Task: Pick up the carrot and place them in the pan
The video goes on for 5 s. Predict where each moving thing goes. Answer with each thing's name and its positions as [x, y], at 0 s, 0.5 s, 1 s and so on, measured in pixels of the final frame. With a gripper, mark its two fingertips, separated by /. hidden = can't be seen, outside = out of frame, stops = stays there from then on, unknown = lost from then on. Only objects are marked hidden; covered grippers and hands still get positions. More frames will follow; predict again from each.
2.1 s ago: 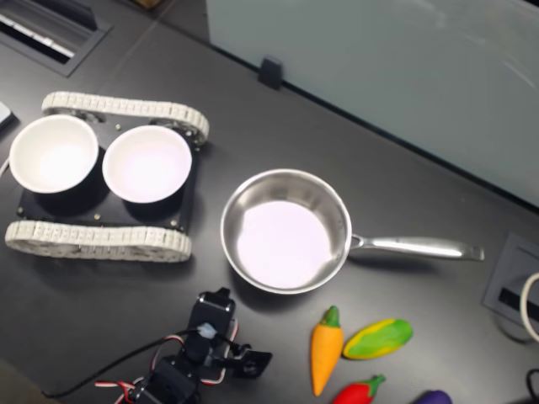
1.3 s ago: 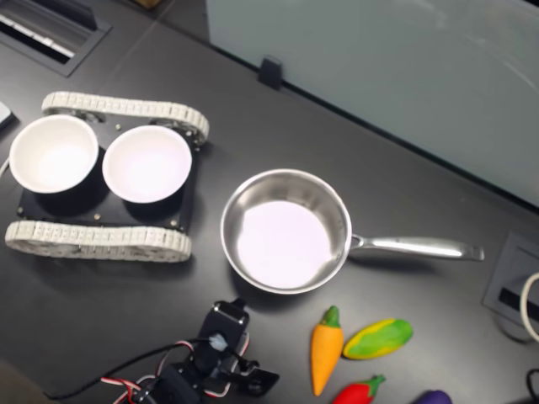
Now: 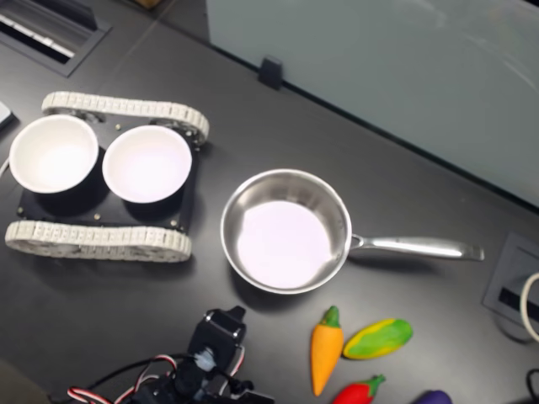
robot's right gripper: [249, 302]/[248, 303] [279, 304]/[277, 305] [309, 308]/[304, 310] [349, 308]/[318, 321] [348, 313]/[297, 343] [350, 320]/[294, 362] [365, 337]/[308, 381] [364, 328]/[312, 375] [352, 325]/[304, 373] [351, 324]/[307, 370] [352, 329]/[316, 367]

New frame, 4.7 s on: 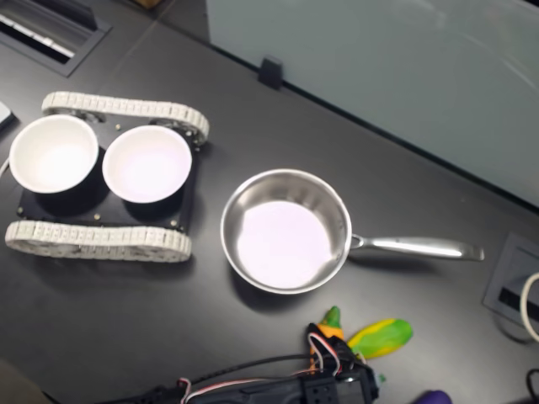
orange toy carrot: [327, 348] [330, 351] [331, 353] [328, 354] [341, 329] [347, 308] [320, 265] [282, 238] [272, 233] [269, 237] [266, 235]
robot's right gripper: [356, 324]/[313, 369] [335, 343]/[314, 365] [316, 357]/[310, 363] [302, 346]/[297, 350] [318, 322]/[313, 324] [342, 300]/[336, 302] [326, 252]/[321, 254] [293, 218]/[289, 222] [288, 220]/[285, 224] [283, 228]/[280, 232] [280, 228]/[273, 234]

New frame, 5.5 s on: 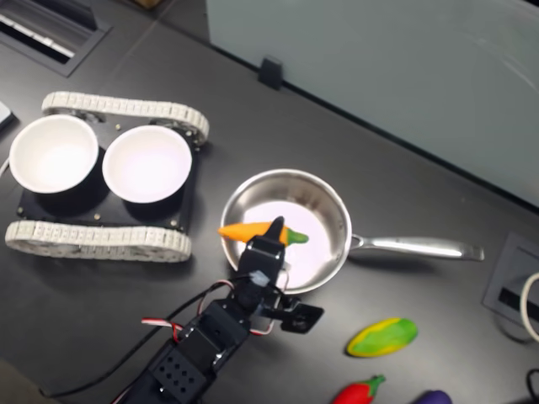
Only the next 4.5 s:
orange toy carrot: [263, 234] [262, 229] [261, 225] stops
robot's right gripper: [301, 215]/[271, 242] [320, 206]/[280, 240] [265, 228]/[264, 229] [236, 224]/[235, 225] [226, 234]/[226, 235] [226, 241]/[225, 242] [224, 255]/[223, 256] [219, 264]/[218, 265] stops

